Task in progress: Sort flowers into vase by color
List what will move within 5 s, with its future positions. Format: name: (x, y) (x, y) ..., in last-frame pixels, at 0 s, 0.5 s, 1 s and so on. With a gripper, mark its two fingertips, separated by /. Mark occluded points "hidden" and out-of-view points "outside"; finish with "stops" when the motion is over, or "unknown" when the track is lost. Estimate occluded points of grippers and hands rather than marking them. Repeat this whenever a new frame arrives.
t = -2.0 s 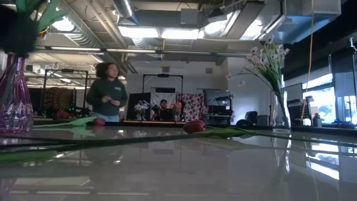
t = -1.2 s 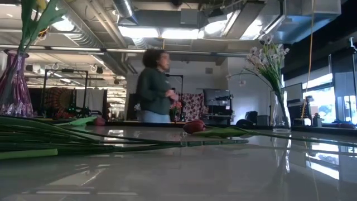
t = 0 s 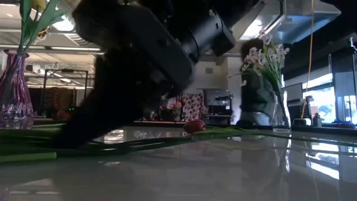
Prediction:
white flower bunch: (73, 142) (171, 128) (189, 129) (172, 130) (151, 103) (205, 18) hidden (274, 20) (281, 35) (288, 53) (294, 52)
robot's right gripper: (62, 142)/(66, 141) (246, 105)/(245, 105) (275, 123)/(252, 124) (253, 151)/(228, 145) (214, 125)/(213, 125) (201, 17)/(201, 18) outside outside (285, 10)/(285, 10) (301, 29)/(301, 29) (306, 36)/(307, 36)

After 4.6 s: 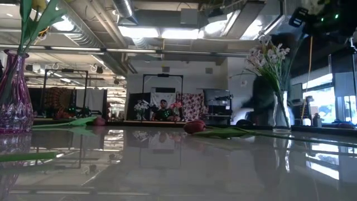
white flower bunch: (289, 56) (295, 51) (301, 47) (307, 42) (298, 47) (291, 57) (286, 65) (285, 69) stops
robot's right gripper: (303, 31)/(303, 31) (307, 36)/(307, 36) (309, 31)/(309, 31) (310, 35)/(310, 35) (299, 44)/(300, 44) (288, 62)/(289, 62) (282, 73)/(288, 74) (287, 68)/(299, 70) (282, 63)/(291, 71) (239, 66)/(246, 78) (215, 125)/(224, 126)

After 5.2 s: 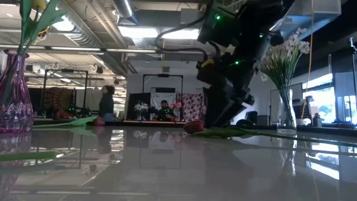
robot's right gripper: (205, 125)/(215, 126) (211, 133)/(212, 133) (196, 26)/(196, 27) outside outside outside outside outside outside outside outside

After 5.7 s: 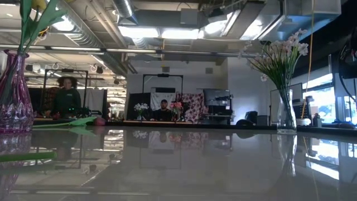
pink tulip: (27, 157) (27, 157) (27, 157) (27, 157) (26, 156) (52, 138) (118, 98) (177, 115) (171, 130) (171, 130) (170, 123)
robot's left gripper: outside outside outside outside outside outside (153, 86)/(153, 85) (196, 103)/(201, 101) (176, 75)/(188, 68) (144, 7)/outside outside
robot's right gripper: outside outside outside outside outside outside outside outside outside (211, 54)/(197, 61) (176, 111)/(170, 110)

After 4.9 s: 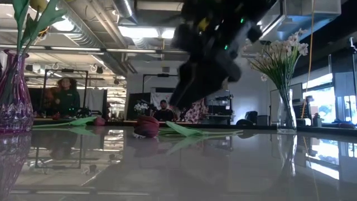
pink tulip: (171, 130) (168, 96) (165, 63) hidden hidden hidden hidden hidden hidden hidden hidden
robot's right gripper: (178, 103)/(171, 101) (168, 135)/(166, 133) (160, 68)/(160, 68) outside outside outside stops

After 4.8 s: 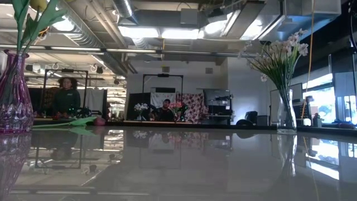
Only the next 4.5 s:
pink tulip: (80, 122) (80, 122) (80, 122) (80, 122) (80, 122) (80, 122) (80, 123) (87, 123) hidden hidden
robot's left gripper: outside outside outside outside (103, 41)/(113, 38) (93, 83)/(103, 85) (84, 113)/(92, 117) (92, 122)/(97, 124) (139, 81)/(140, 80) outside

